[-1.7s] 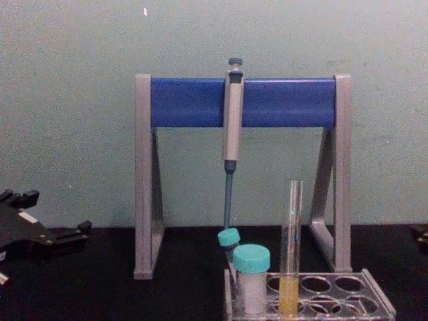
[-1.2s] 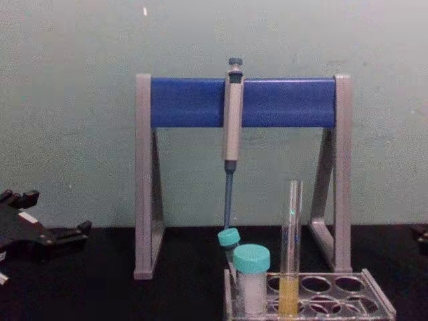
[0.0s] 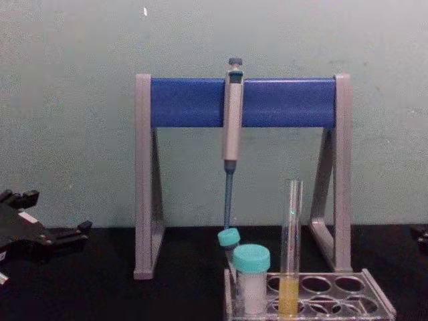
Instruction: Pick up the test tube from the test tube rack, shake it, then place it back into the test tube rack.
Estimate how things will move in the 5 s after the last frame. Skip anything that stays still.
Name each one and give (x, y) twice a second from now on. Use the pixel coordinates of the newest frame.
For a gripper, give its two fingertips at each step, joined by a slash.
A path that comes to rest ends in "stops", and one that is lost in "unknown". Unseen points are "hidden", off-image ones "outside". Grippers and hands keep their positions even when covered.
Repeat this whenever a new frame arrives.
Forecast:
robot's right gripper: (416, 230)/outside (417, 230)/outside (419, 243)/outside (382, 252)/outside (316, 245)/(362, 227) (281, 232)/(325, 221) (269, 236)/(312, 225) (266, 237)/(309, 225) (271, 234)/(304, 226) (283, 232)/(296, 228) (285, 232)/(295, 229)

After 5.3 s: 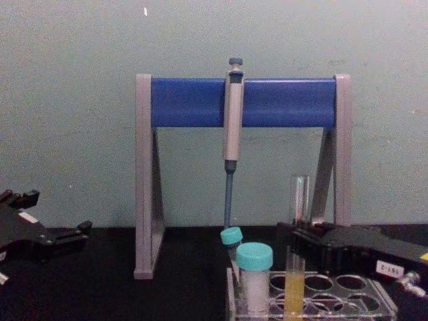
glass test tube with yellow liquid: (296, 255) (288, 259) (290, 255) (296, 210) (301, 169) (312, 155) (342, 161) (322, 170) (312, 156) (334, 167) (356, 177)
robot's right gripper: (282, 229)/(293, 226) (273, 237)/(284, 232) (273, 231)/(284, 225) (282, 178)/(293, 173) (287, 130)/(298, 126) (295, 123)/(306, 120) (337, 133)/(349, 128) (301, 138)/(312, 134) (299, 123)/(311, 119) (315, 128)/(327, 123) (340, 144)/(352, 139)

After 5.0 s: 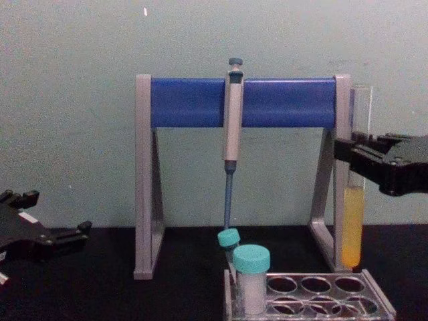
glass test tube with yellow liquid: (356, 177) (319, 164) (313, 149) (329, 150) (349, 157) (344, 172) (307, 162) (320, 154) (325, 153) (324, 159) (322, 165)
robot's right gripper: (340, 144)/(352, 139) (297, 142)/(309, 138) (304, 118)/(316, 114) (317, 119)/(329, 116) (340, 125)/(352, 121) (328, 152)/(340, 146) (296, 130)/(307, 127) (309, 123)/(321, 120) (315, 122)/(326, 119) (314, 124)/(325, 121) (311, 131)/(322, 128)

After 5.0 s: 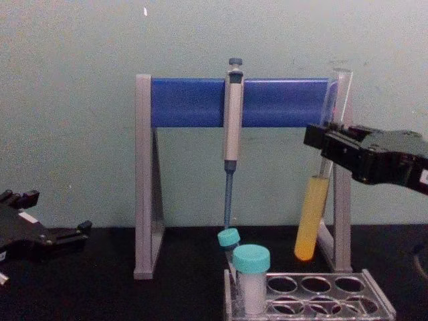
glass test tube with yellow liquid: (322, 165) (311, 190) (304, 207) (300, 221) (296, 235) (292, 248) (291, 254) (290, 258) (292, 259) (298, 261) (298, 261)
robot's right gripper: (311, 131)/(322, 128) (298, 153)/(308, 149) (290, 173)/(300, 168) (288, 187)/(298, 181) (281, 205)/(291, 200) (277, 220)/(287, 214) (276, 233)/(286, 227) (275, 235)/(285, 229) (269, 237)/(289, 226) (259, 243)/(298, 221) (258, 244)/(300, 221)

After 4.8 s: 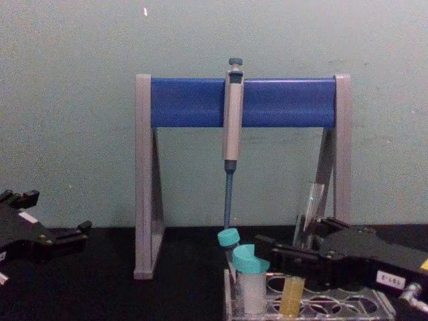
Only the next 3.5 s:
robot's right gripper: (258, 244)/(299, 221) (274, 202)/(317, 183) (347, 141)/(401, 122) (389, 219)/outside (399, 279)/outside stops

